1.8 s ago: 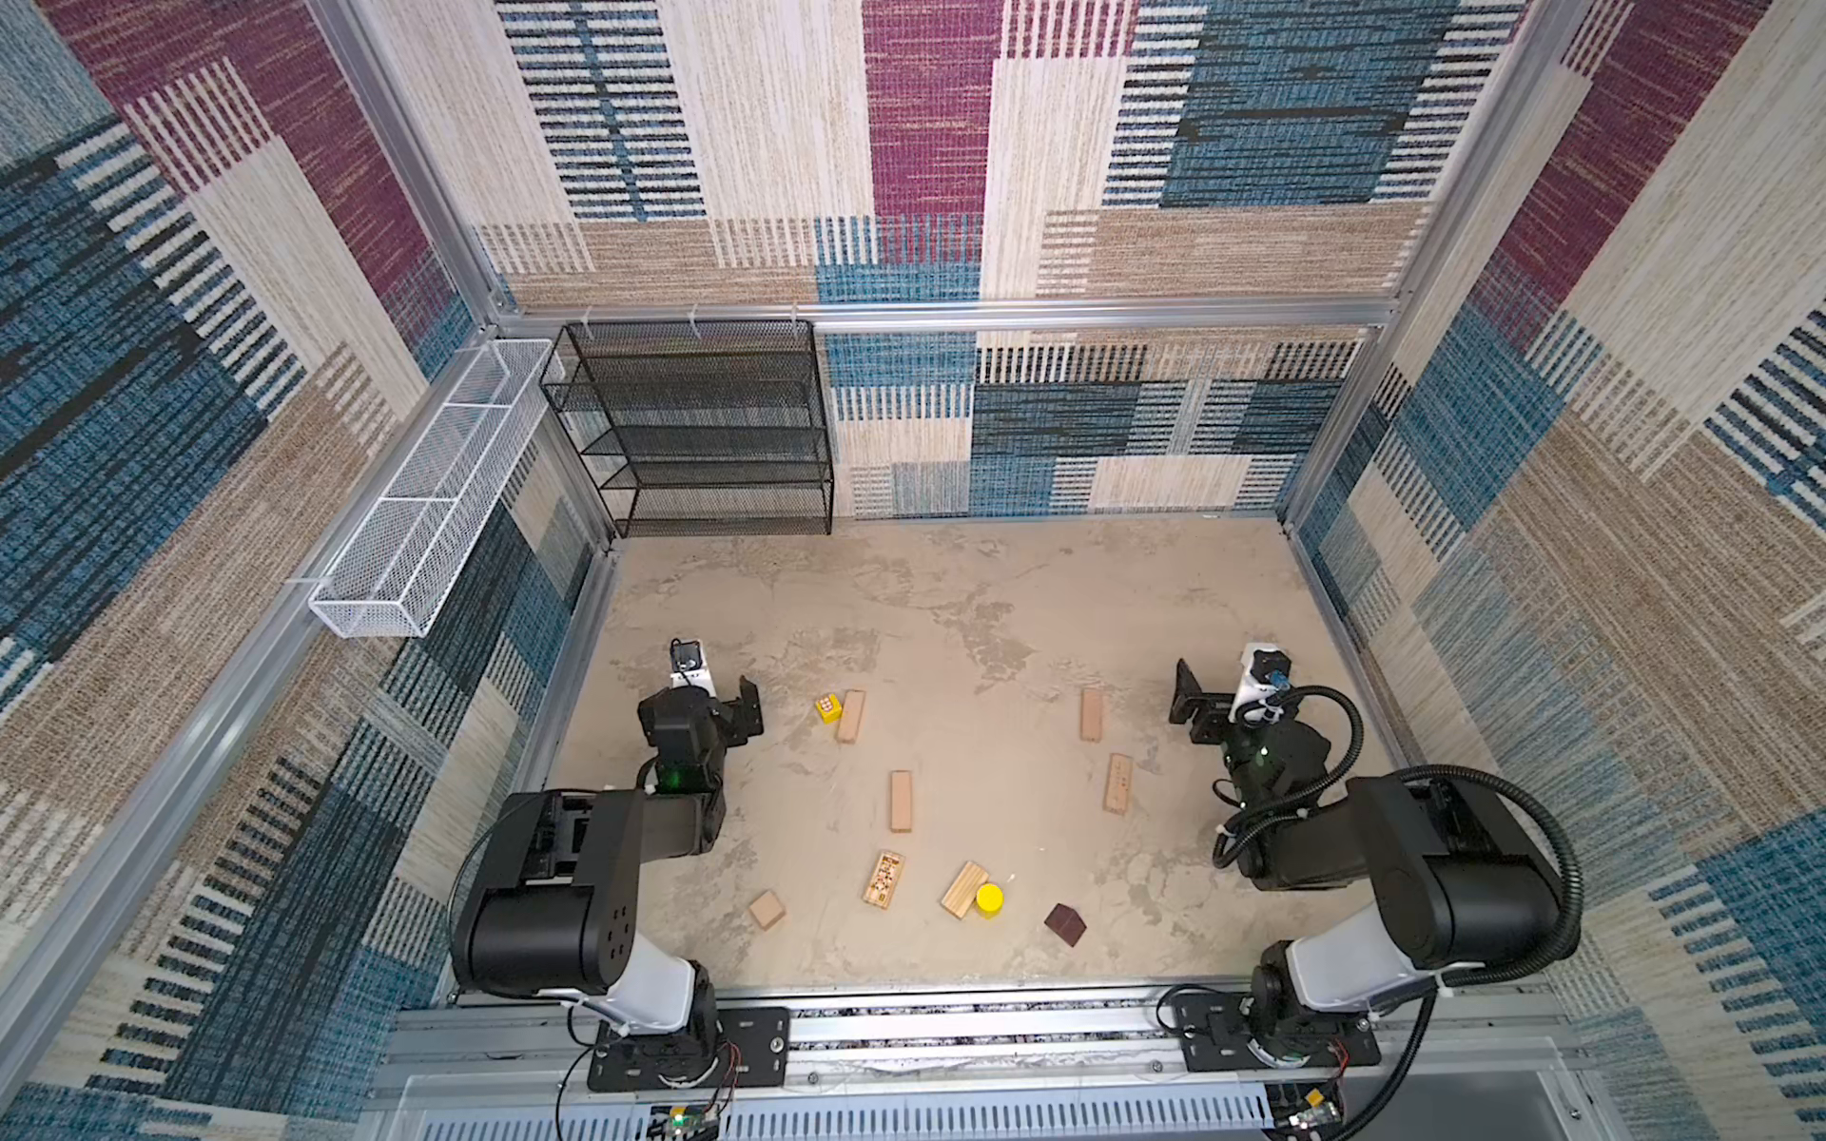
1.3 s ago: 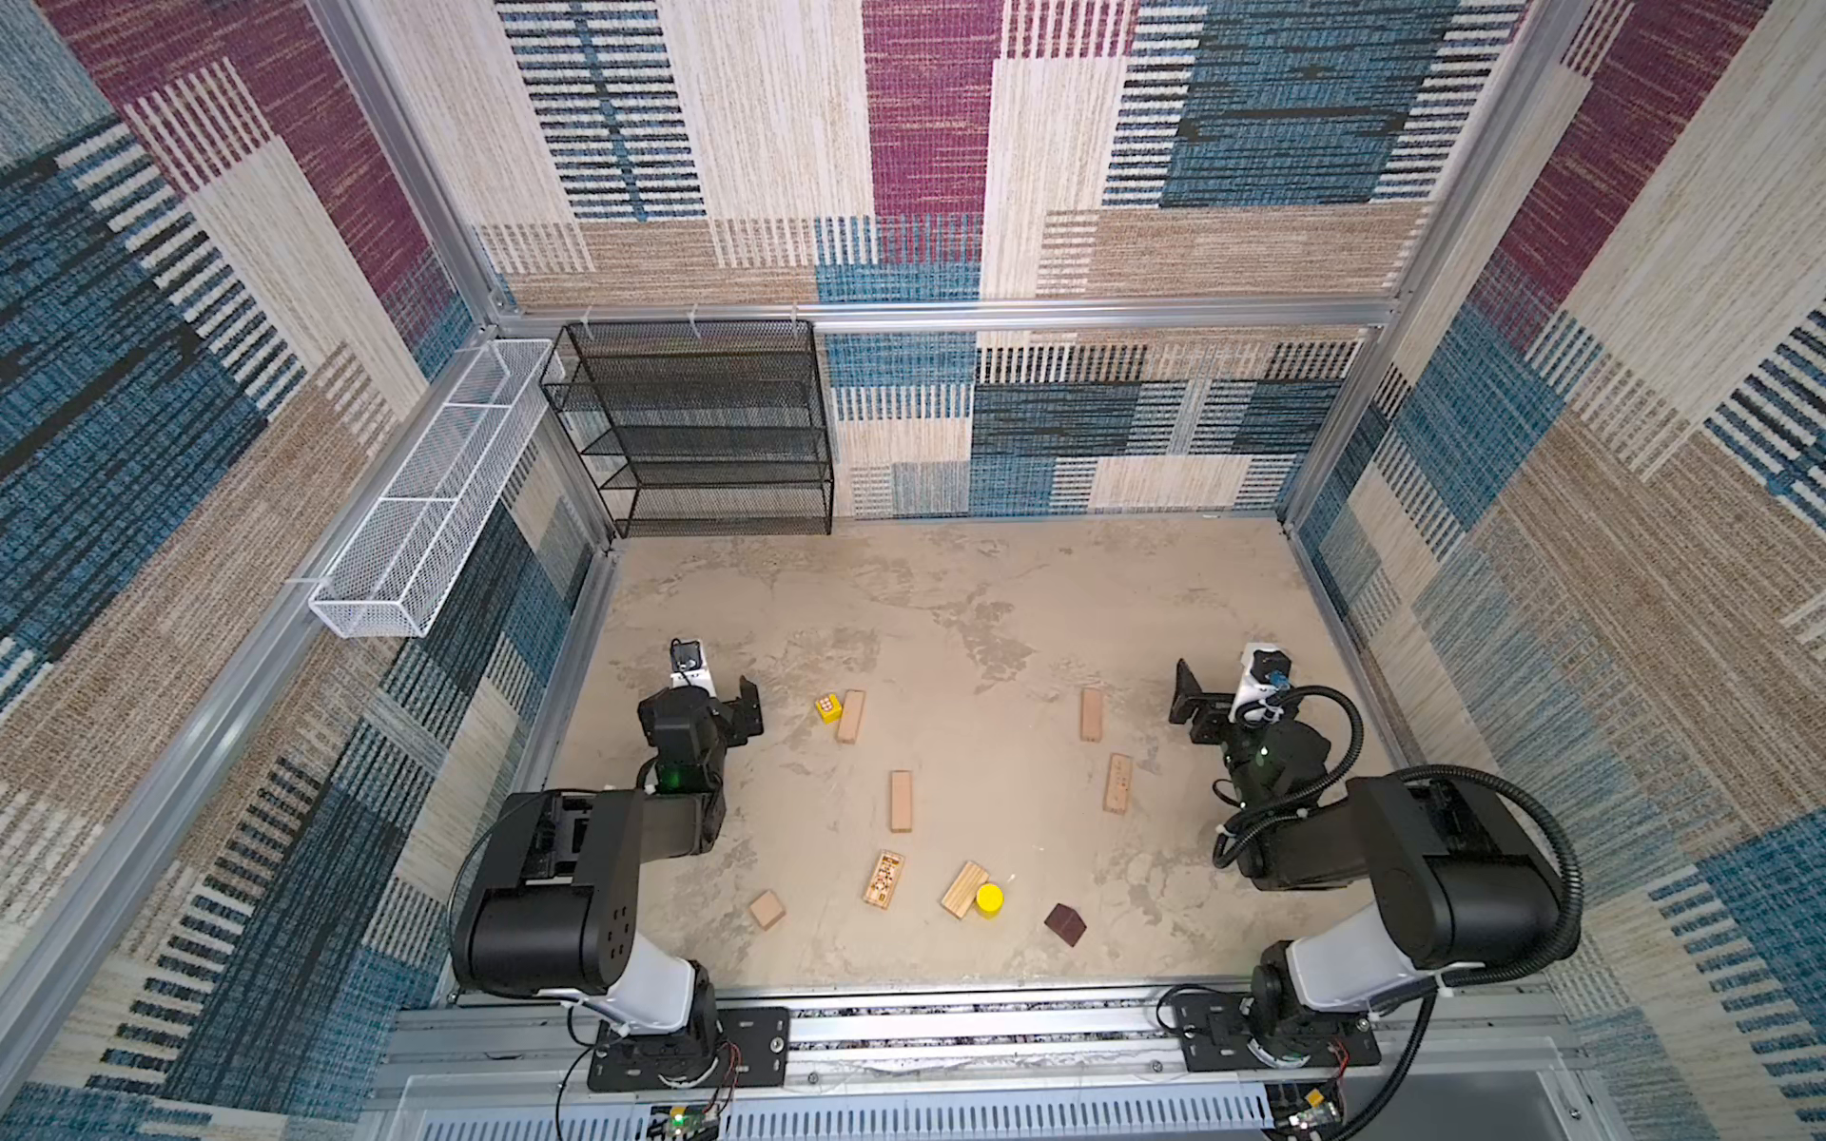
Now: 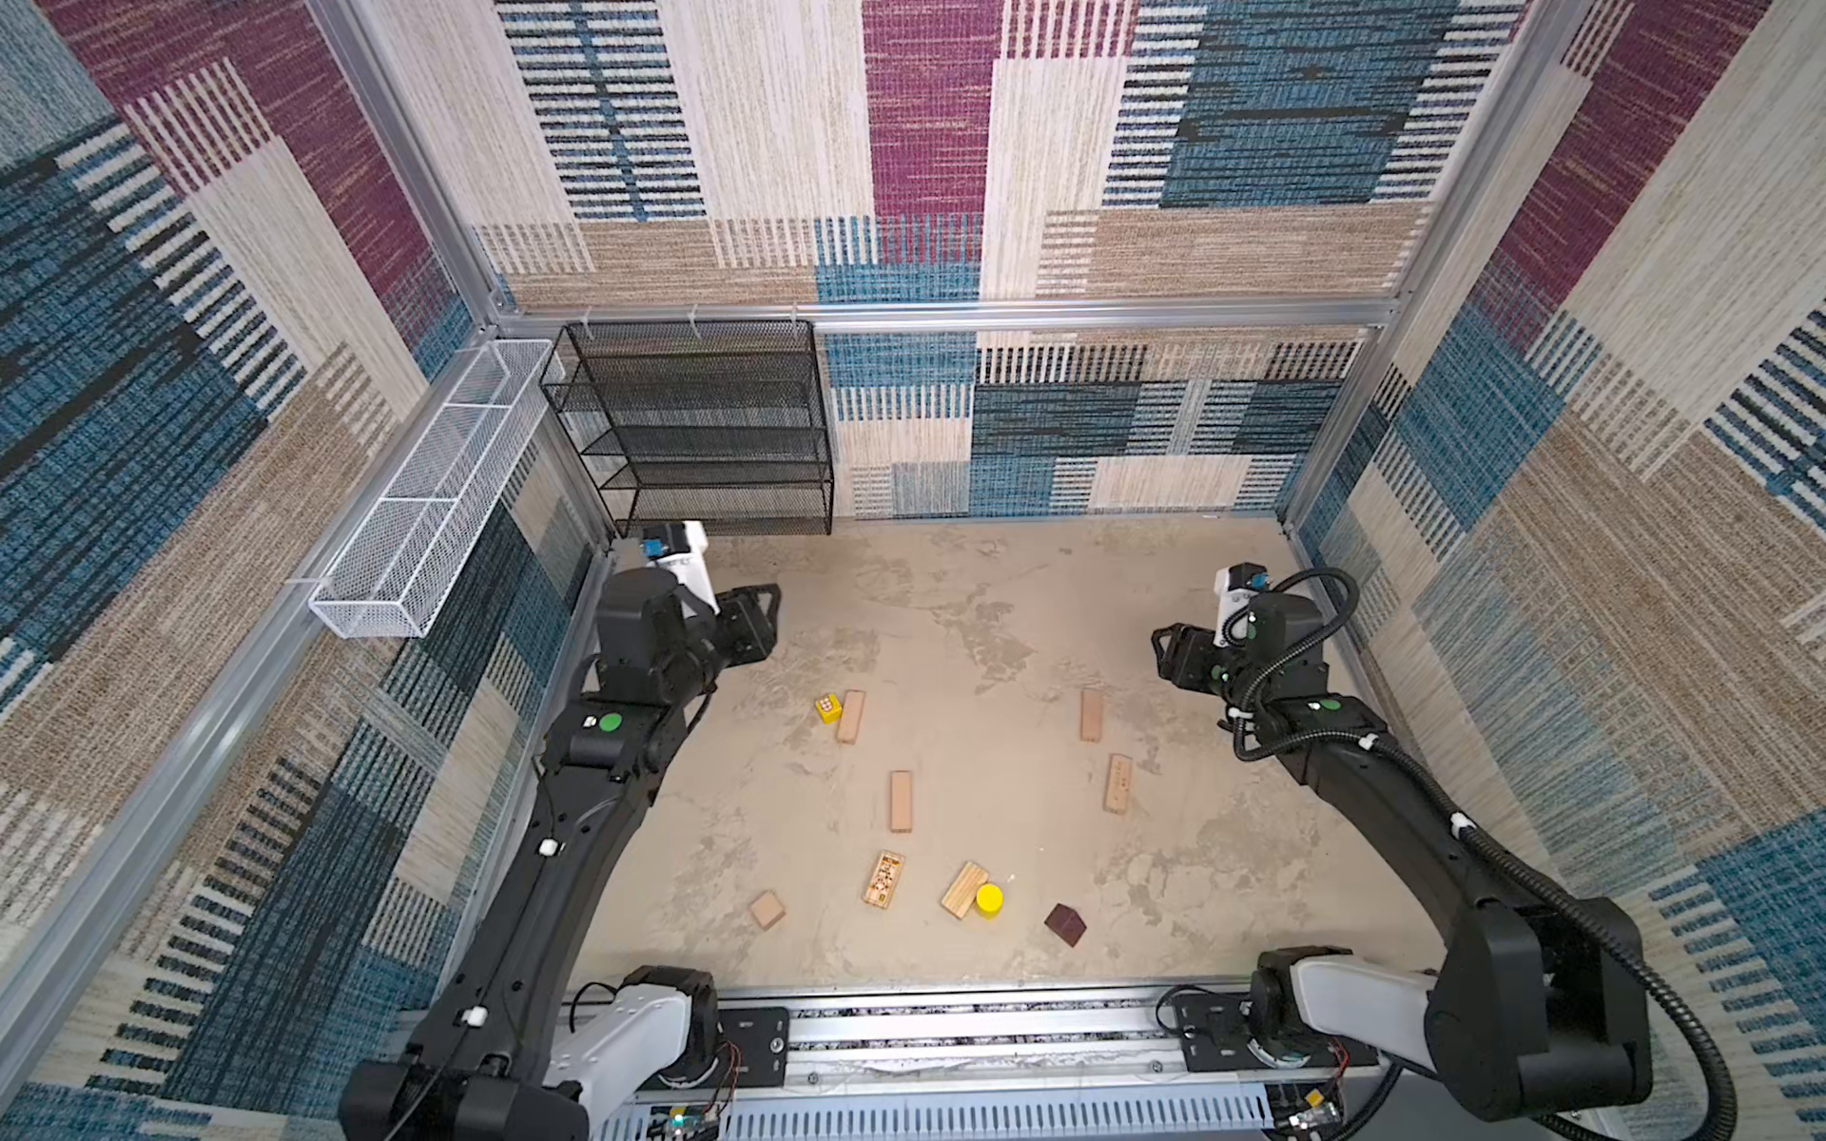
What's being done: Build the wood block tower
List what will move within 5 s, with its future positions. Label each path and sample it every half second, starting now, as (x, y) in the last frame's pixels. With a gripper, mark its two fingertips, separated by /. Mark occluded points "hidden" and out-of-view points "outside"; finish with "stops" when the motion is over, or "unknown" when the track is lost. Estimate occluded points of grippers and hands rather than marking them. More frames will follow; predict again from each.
plain rectangular wood block: (1090, 713) (1090, 713) (1090, 713) (1090, 713) hidden hidden hidden hidden (991, 623) (989, 637) (994, 648)
robot's left gripper: (746, 598)/(777, 590) (854, 679)/(899, 699) (837, 693)/(895, 743) (824, 684)/(885, 732) (814, 681)/(878, 727) (811, 683)/(875, 727) (812, 685)/(876, 729) (813, 685)/(876, 729) (822, 690)/(884, 735) (832, 695)/(892, 741) (837, 698)/(895, 743)
robot's right gripper: (1153, 635)/(1196, 644) (1130, 667)/(1172, 673) (1107, 712)/(1150, 718) (1090, 702)/(1128, 706) (1087, 710)/(1117, 712) (1077, 712)/(1103, 712) (1084, 712)/(1093, 712) (1027, 644)/(1040, 638) (998, 642)/(1002, 629) (992, 639)/(993, 626) (1001, 653)/(1001, 640)

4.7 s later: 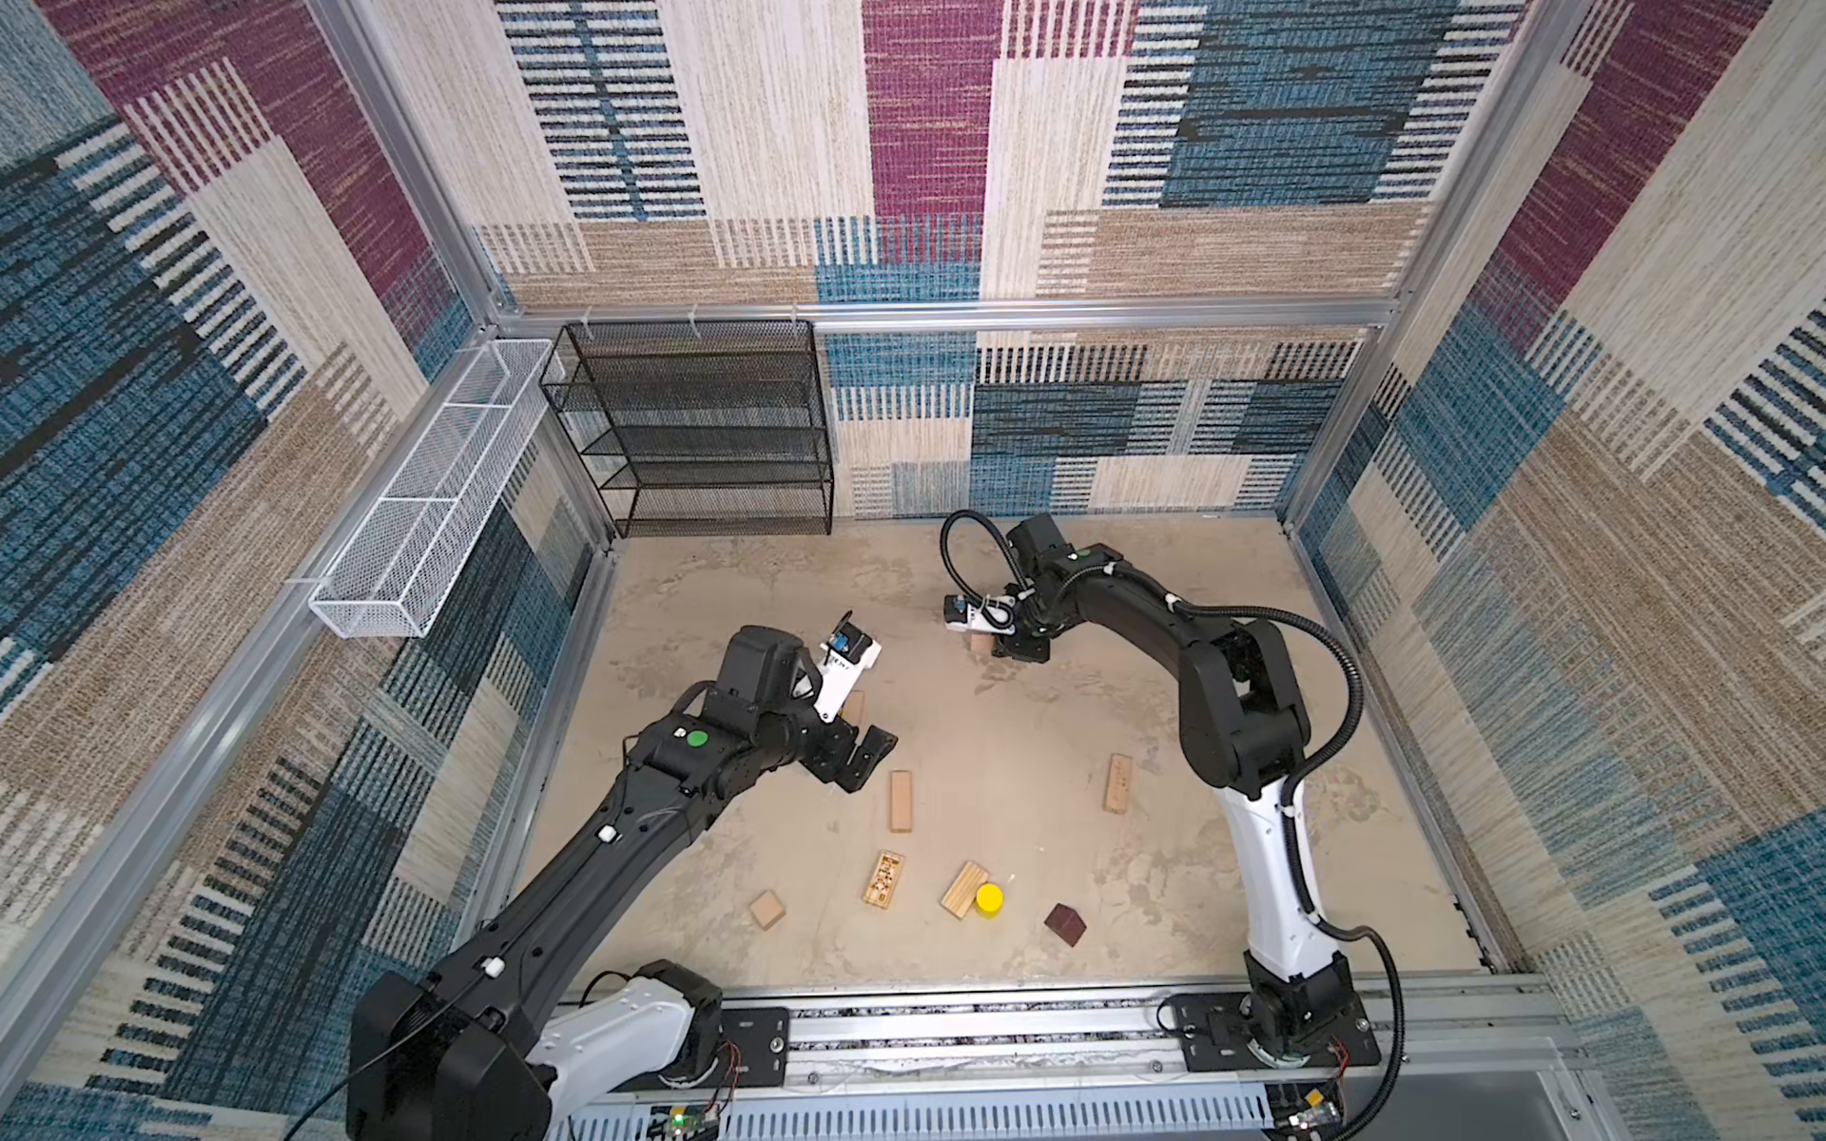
robot's left gripper: (834, 696)/(893, 742) (838, 698)/(895, 744) (843, 700)/(899, 746) (844, 701)/(900, 747) (844, 701)/(900, 747) (843, 696)/(900, 743) (846, 660)/(905, 699) (938, 647)/(980, 665) (977, 700)/(1015, 717) (965, 696)/(1006, 717) (953, 694)/(995, 720)
robot's right gripper: (996, 651)/(996, 638) (1004, 655)/(1004, 642) (1006, 666)/(1005, 653) (1005, 673)/(1004, 660) (1007, 680)/(1005, 654) (1007, 664)/(1008, 605) (1033, 648)/(1067, 594) (1079, 686)/(1126, 669) (1083, 720)/(1126, 720) (1097, 743)/(1136, 749) (1101, 775)/(1139, 784)

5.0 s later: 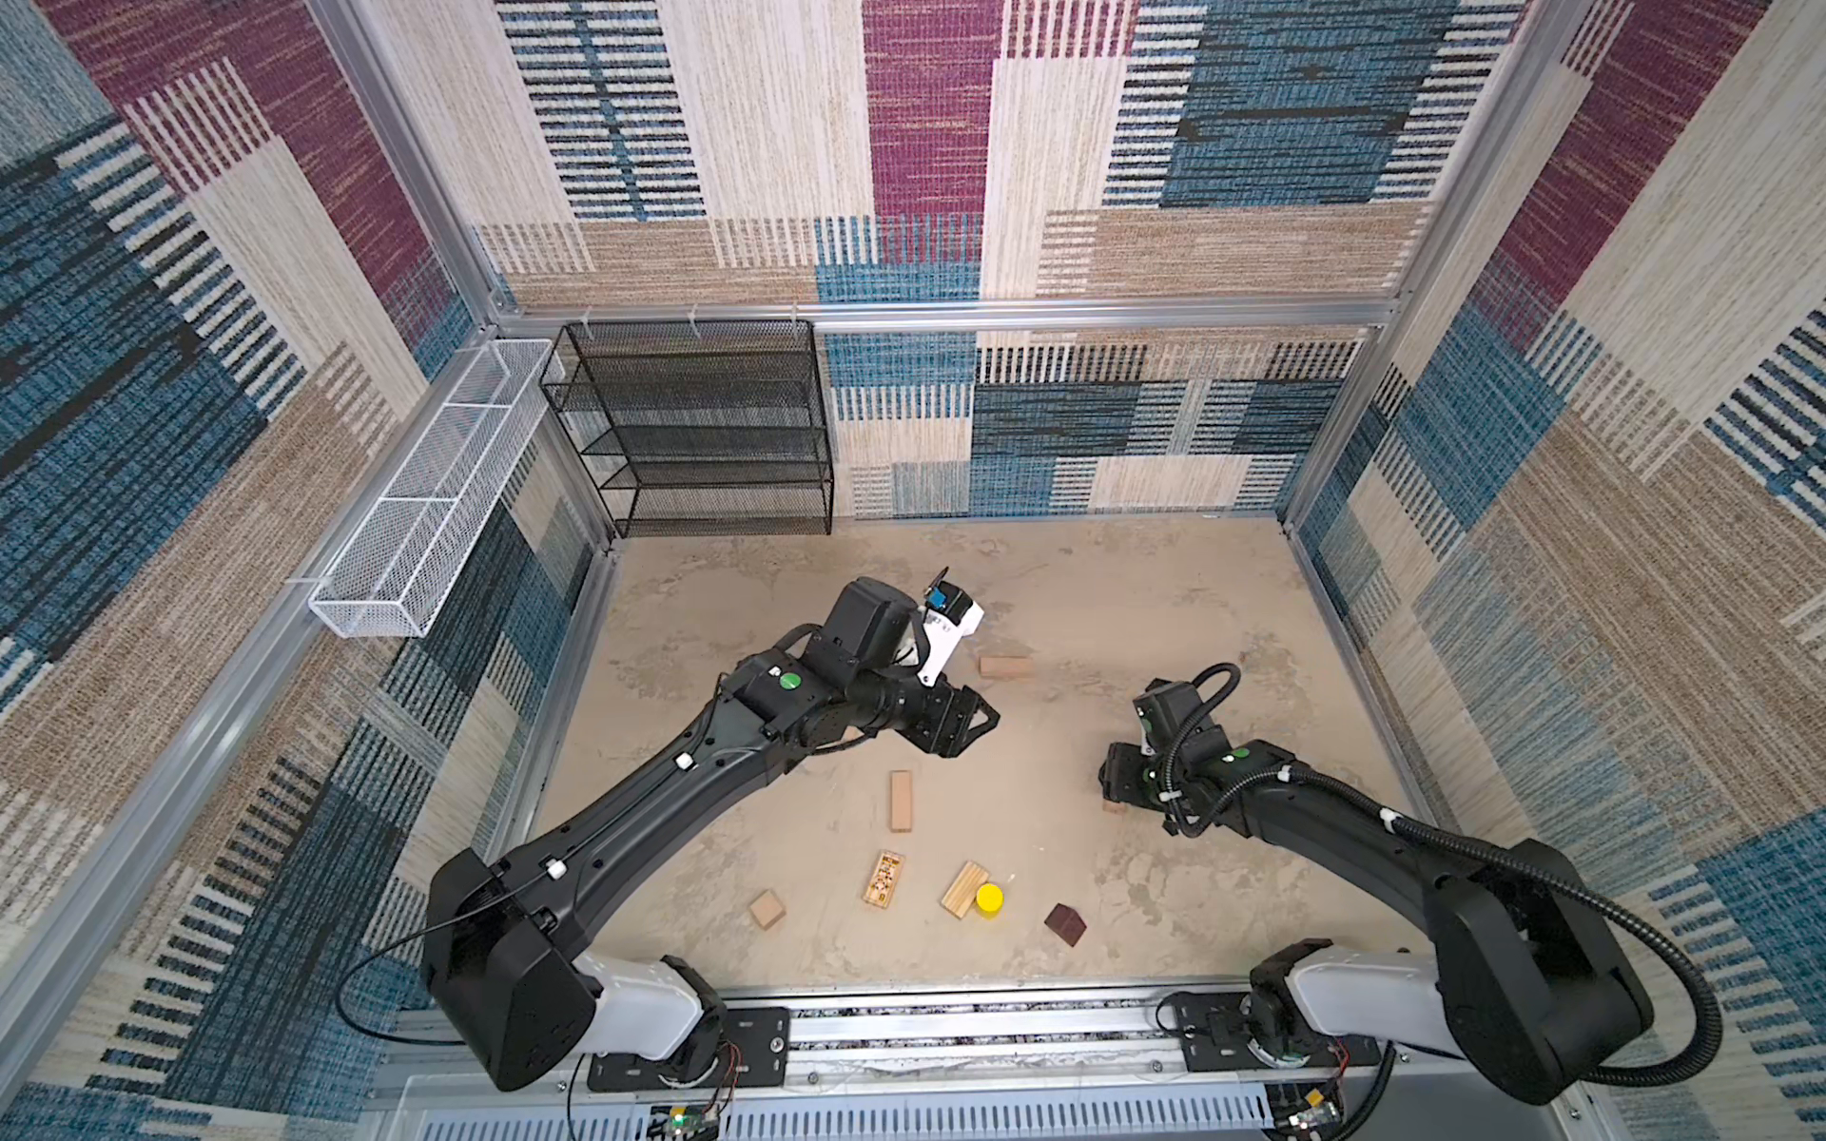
plain rectangular wood block: (1118, 782) hidden hidden (1050, 772) (1024, 768) (1019, 767) (1019, 767) hidden hidden hidden hidden
robot's left gripper: (953, 694)/(995, 720) (947, 692)/(990, 720) (947, 695)/(989, 723) (947, 697)/(990, 725) (946, 697)/(988, 725) (907, 677)/(959, 725) stops
robot's right gripper: (1101, 775)/(1139, 784) (1091, 781)/(1120, 790) (1067, 770)/(1092, 779) (1034, 765)/(1055, 777) (999, 744)/(1019, 757) (1006, 745)/(1053, 715) (1009, 754)/(1045, 712) (1005, 777)/(1041, 733) (1002, 788)/(1035, 743) stops

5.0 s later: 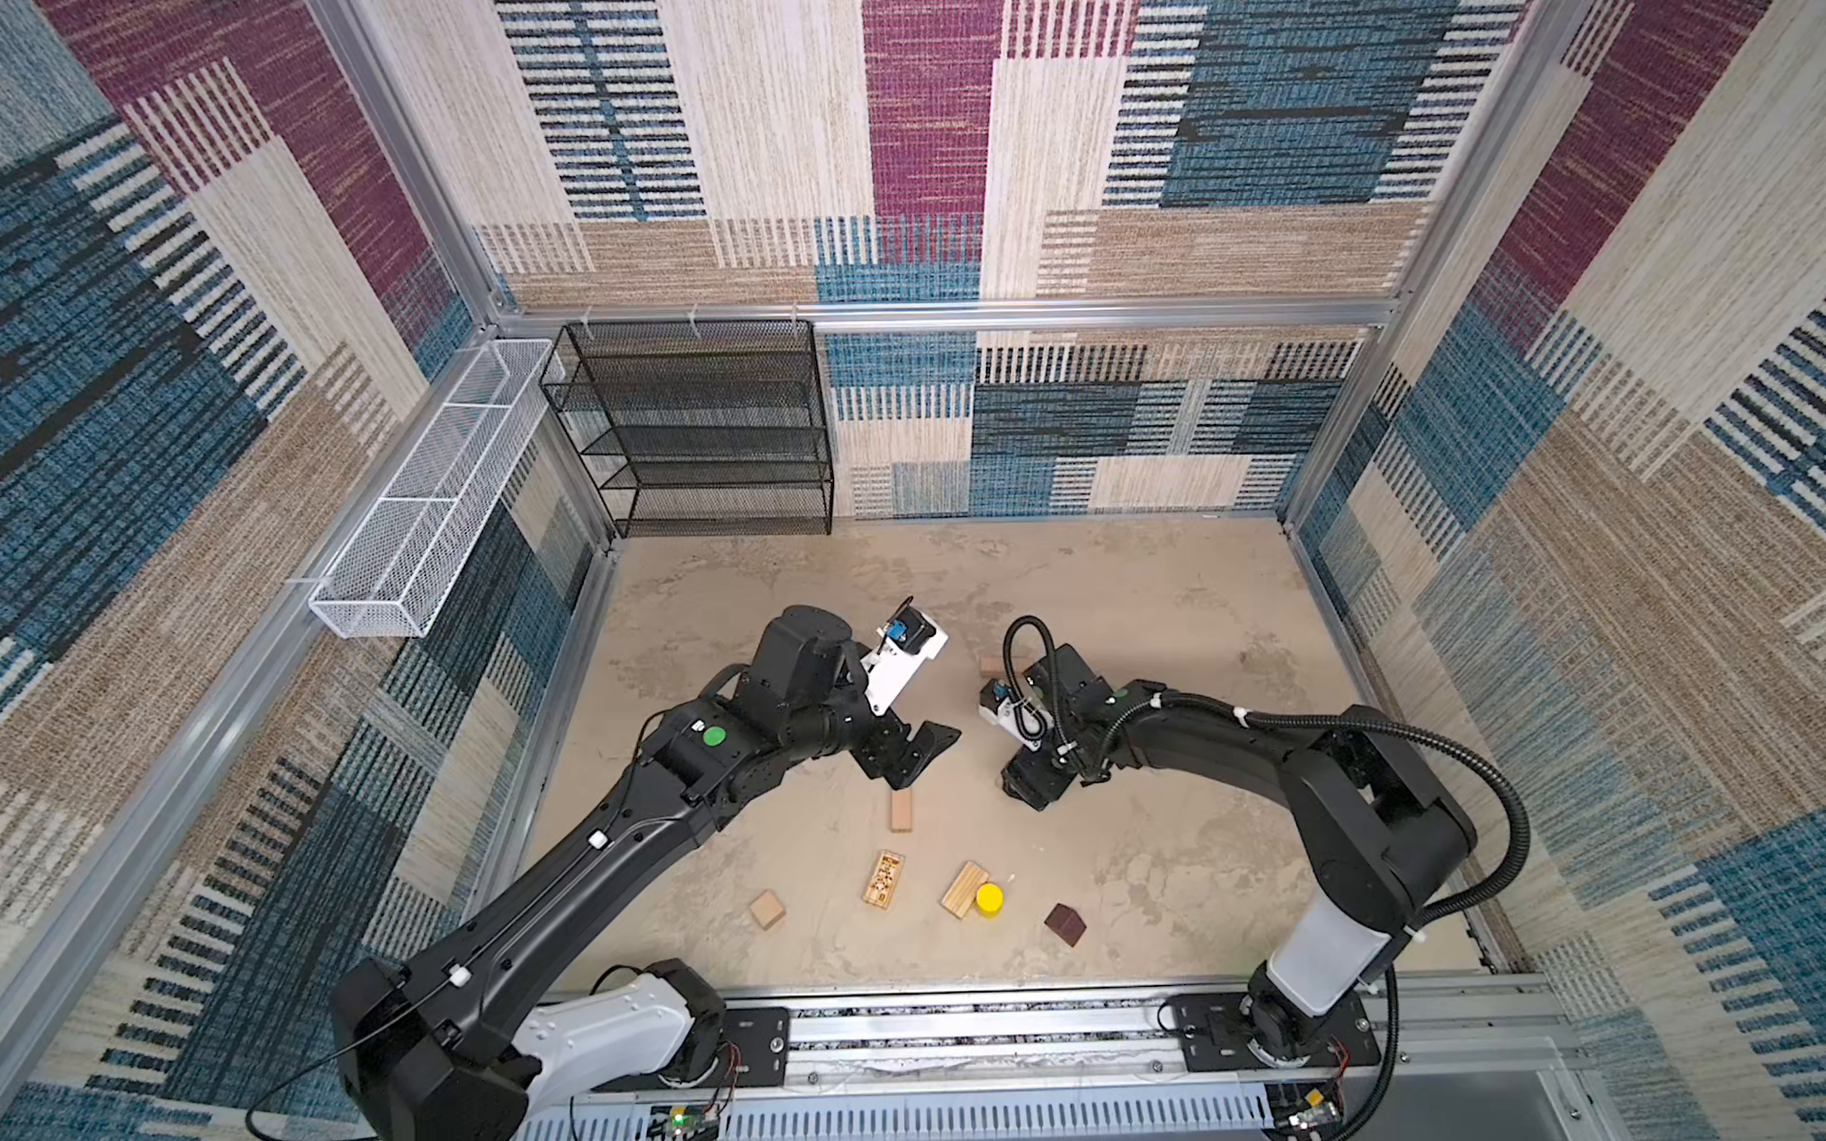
robot's right gripper: (1007, 790)/(1038, 752) (1005, 781)/(1038, 746) (990, 740)/(1034, 721) (983, 704)/(1031, 700) (977, 701)/(1038, 704) (984, 701)/(1037, 701) (984, 694)/(1034, 696) (981, 690)/(1037, 695) (982, 673)/(1041, 681) (1002, 703)/(1011, 704) (999, 707)/(1000, 708)

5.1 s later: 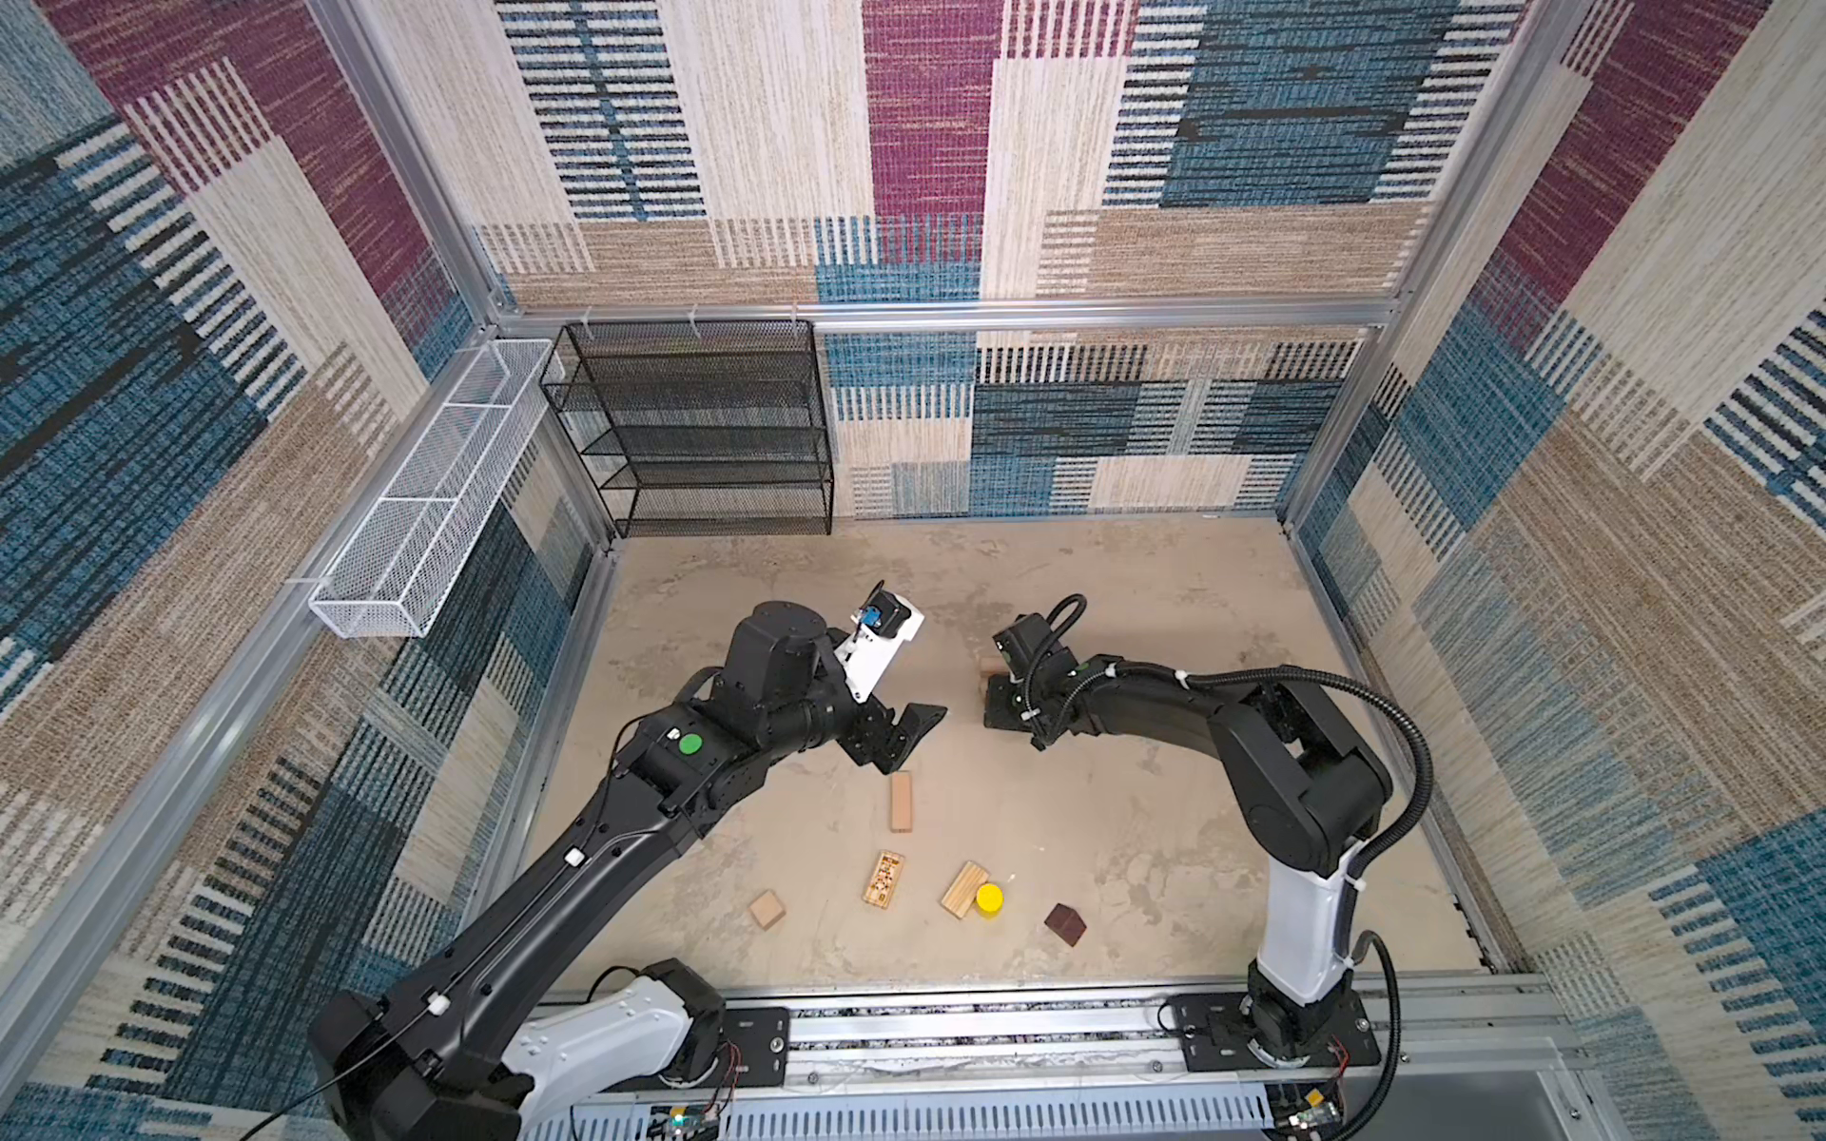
robot's left gripper: (885, 656)/(941, 710) (883, 655)/(939, 709) (882, 655)/(938, 708) (881, 654)/(938, 707) (890, 661)/(944, 711) (890, 661)/(945, 710) (889, 659)/(944, 709) (889, 659)/(944, 709) (889, 660)/(944, 710) (889, 662)/(940, 698) (853, 721)/(890, 735)
robot's right gripper: (999, 709)/(1000, 709) (997, 698)/(998, 698) (999, 696)/(1000, 696) (1004, 700)/(1005, 700) (1034, 697)/(1034, 697) (1028, 703)/(1029, 703) (1023, 698)/(1023, 698) (1020, 697)/(1021, 697) (1024, 665)/(1025, 665) (1045, 628)/(1065, 628) (1034, 691)/(1063, 686)

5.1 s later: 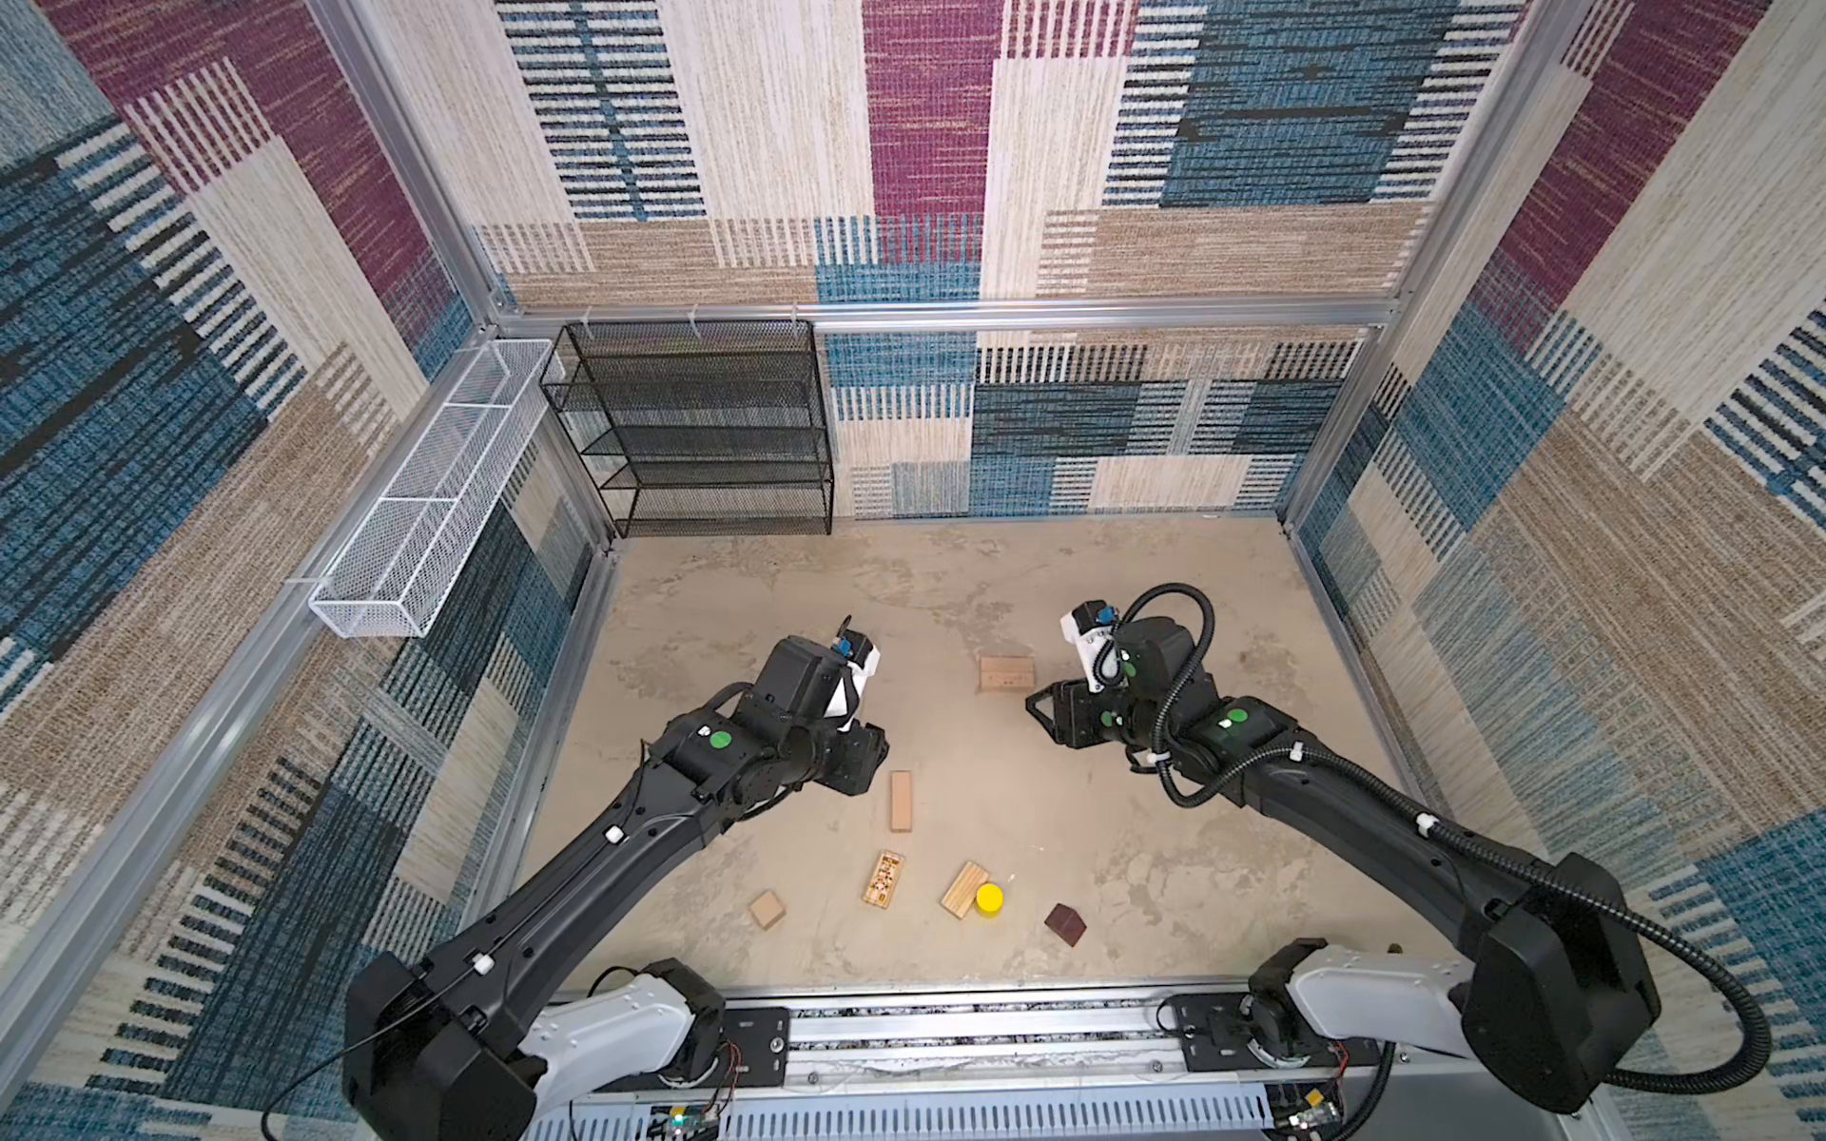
robot's left gripper: (847, 736)/(885, 750) (841, 725)/(874, 733) (848, 717)/(872, 719) (836, 728)/(862, 731) (840, 729)/(857, 731) (842, 728)/(858, 730) (842, 729)/(858, 731) (847, 727)/(864, 729) (856, 724)/(872, 725) (892, 701)/(909, 702) (942, 694)/(959, 693)
robot's right gripper: (1026, 704)/(1055, 699) (1008, 720)/(1040, 712) (1018, 733)/(1053, 727) (1002, 741)/(1062, 733) (1004, 739)/(1053, 732) (1002, 737)/(1051, 731) (1002, 737)/(1050, 730) (1004, 739)/(1053, 732) (1009, 742)/(1058, 737) (1033, 734)/(1086, 733) (1039, 732)/(1094, 734)

